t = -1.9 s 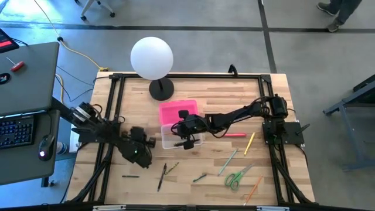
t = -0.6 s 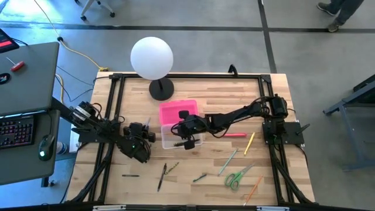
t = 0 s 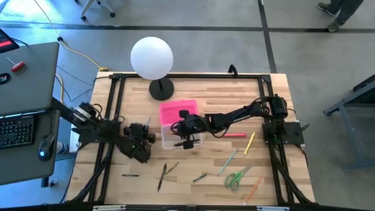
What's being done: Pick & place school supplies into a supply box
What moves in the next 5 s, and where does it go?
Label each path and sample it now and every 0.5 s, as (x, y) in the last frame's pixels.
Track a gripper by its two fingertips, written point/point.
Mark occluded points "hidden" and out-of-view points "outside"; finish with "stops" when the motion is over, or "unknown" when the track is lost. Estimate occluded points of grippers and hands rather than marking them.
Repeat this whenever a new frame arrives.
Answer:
robot's left gripper: (146, 127)/(149, 128) (147, 127)/(149, 128) (148, 128)/(148, 129) (152, 128)/(153, 128) (180, 130)/(181, 131) (191, 130)/(191, 132) (190, 130)/(192, 133) (196, 126)/(197, 130) (200, 133)/(201, 135) (201, 135)/(201, 137) (202, 132)/(202, 134)
robot's right gripper: (173, 133)/(172, 130) (174, 140)/(173, 137) (180, 157)/(179, 153) (200, 165)/(199, 162) (204, 173)/(203, 169) (209, 177)/(208, 173) (214, 173)/(213, 169) (215, 155)/(215, 151) (226, 145)/(226, 141) (228, 136)/(229, 133) (229, 135)/(229, 132)

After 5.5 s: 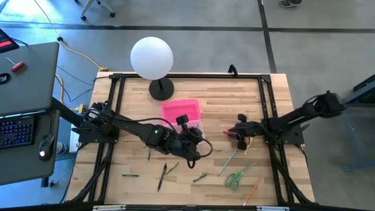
pink marker: (235, 134) (234, 132) (224, 129) (224, 128) (223, 127) (222, 127) (222, 127) (223, 127) (224, 127) (226, 126) hidden
robot's right gripper: (228, 135)/(228, 132) (226, 130)/(226, 129) (214, 128)/(214, 127) (214, 128)/(215, 125) (212, 127)/(213, 124) (211, 127)/(213, 123) (211, 128)/(212, 125) (208, 127)/(210, 123) (223, 130)/(224, 126) (222, 129)/(223, 126) (218, 128)/(218, 127)

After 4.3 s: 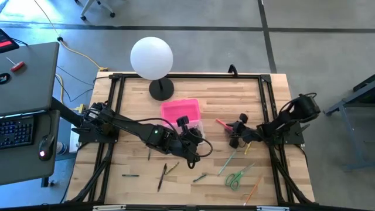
pink marker: (226, 126) hidden hidden hidden hidden (182, 134) stops
robot's left gripper: (202, 134)/(202, 136) (202, 135)/(202, 136) (198, 130)/(199, 132) (190, 120)/(190, 122) (170, 129)/(171, 130) (162, 155)/(164, 156) (149, 146)/(150, 147) (149, 145)/(150, 146) (152, 142)/(153, 142) stops
robot's right gripper: (225, 131)/(226, 127) (220, 126)/(221, 126) (209, 130)/(209, 129) (180, 137)/(180, 135) (180, 136)/(180, 133) (180, 135)/(180, 131) (186, 138)/(186, 134) (187, 140)/(186, 137) (187, 144)/(187, 140) stops

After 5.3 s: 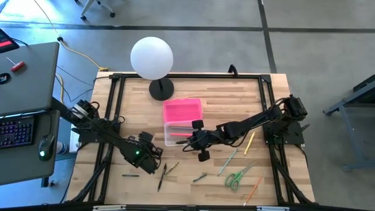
robot's left gripper: (151, 142)/(152, 143) (149, 143)/(154, 144) (150, 144)/(155, 146) (149, 146)/(154, 148) (149, 146)/(152, 148) (153, 148)/(154, 148) (172, 134)/(173, 134) (190, 126)/(191, 128) (188, 127)/(189, 130) (171, 123)/(172, 127) (151, 151)/(153, 154)
robot's right gripper: (188, 144)/(187, 140) (188, 144)/(188, 140) (192, 147)/(192, 143) (187, 147)/(187, 143) (187, 148)/(186, 144) (188, 155)/(187, 152) (192, 168)/(191, 165) (196, 174)/(195, 171) (197, 170)/(196, 167) stops

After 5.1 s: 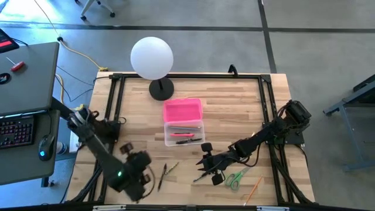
robot's left gripper: (143, 157)/(145, 160) (130, 174)/(131, 178) (132, 173)/(133, 177) (134, 171)/(134, 175) (139, 171)/(139, 173) (152, 164)/(153, 165) (172, 151)/(173, 152) (185, 131)/(186, 132) (184, 131)/(185, 132) (184, 126)/(186, 131) (188, 126)/(190, 132)
robot's right gripper: (198, 170)/(197, 166) (197, 170)/(196, 166) (197, 170)/(196, 166) (196, 169)/(195, 165) (196, 169)/(195, 165) (197, 170)/(196, 166) (199, 174)/(197, 171) (201, 175)/(199, 172) (199, 172)/(198, 169) (201, 180)/(200, 176) (200, 180)/(198, 177)

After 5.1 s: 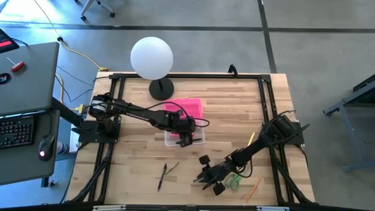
teal crayon: (200, 178) (193, 165) (186, 152) (181, 141) (181, 135) (180, 130) stops
slim black pen: (162, 178) (162, 178) (162, 178) (162, 178) (162, 178) (162, 178) (162, 178) (161, 174) (157, 159) stops
robot's left gripper: (188, 127)/(190, 132) (188, 129)/(188, 129) (179, 121)/(180, 123) (171, 138)/(172, 139) (157, 177)/(159, 177) (158, 180)/(160, 181) (160, 176)/(165, 179) (160, 171)/(164, 173) (155, 156)/(158, 158) (155, 152)/(158, 153) (154, 145)/(160, 148)
robot's right gripper: (199, 179)/(198, 175) (198, 177)/(197, 176) (190, 144)/(190, 143) (188, 134)/(188, 132) (187, 134)/(186, 131) (186, 134)/(186, 130) (187, 134)/(186, 131) stops

